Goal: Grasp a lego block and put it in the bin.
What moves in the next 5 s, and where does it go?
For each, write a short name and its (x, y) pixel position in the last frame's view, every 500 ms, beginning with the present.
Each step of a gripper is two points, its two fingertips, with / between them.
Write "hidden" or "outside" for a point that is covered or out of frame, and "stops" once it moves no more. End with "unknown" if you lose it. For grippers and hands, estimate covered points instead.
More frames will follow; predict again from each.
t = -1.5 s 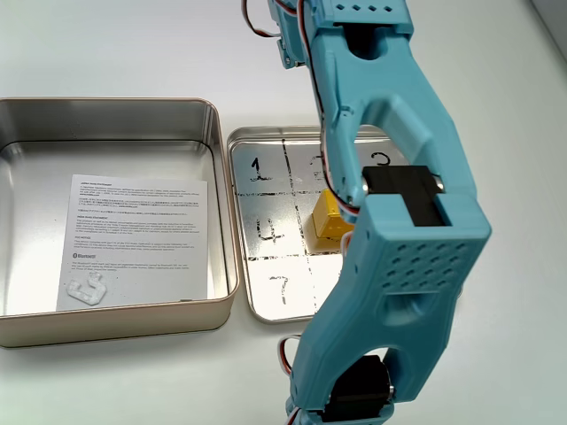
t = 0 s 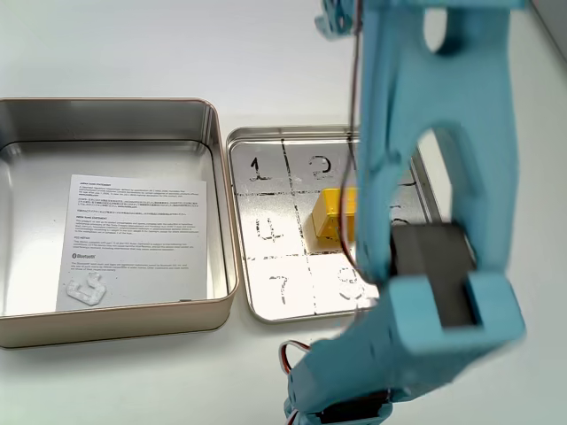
yellow block: (339, 213) (339, 213) (339, 213) (339, 213) (339, 213) (343, 211) (308, 137) (233, 61) (108, 84) (117, 149) (148, 173)
light blue robot gripper: (329, 36)/(331, 25) (323, 148)/(324, 119) (345, 223)/(340, 172) (346, 246)/(341, 191) (346, 248)/(342, 197) (347, 237)/(343, 197) (316, 164)/(309, 124) (248, 89)/(233, 49) (128, 108)/(106, 73) (133, 169)/(114, 136) (158, 193)/(142, 159)

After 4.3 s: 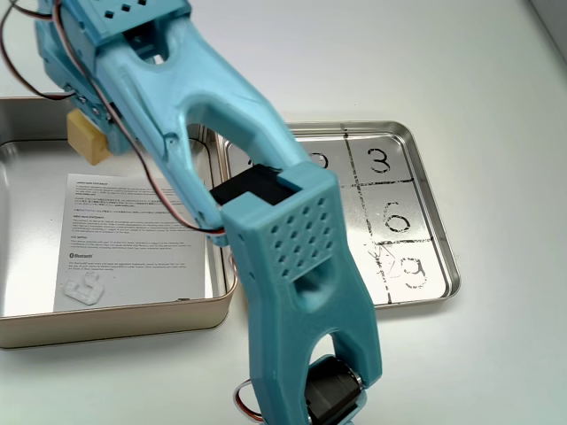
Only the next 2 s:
yellow block: (97, 134) (145, 172) (151, 174) (157, 176) (160, 177)
light blue robot gripper: (117, 153)/(96, 120) (158, 193)/(142, 159) outside outside outside

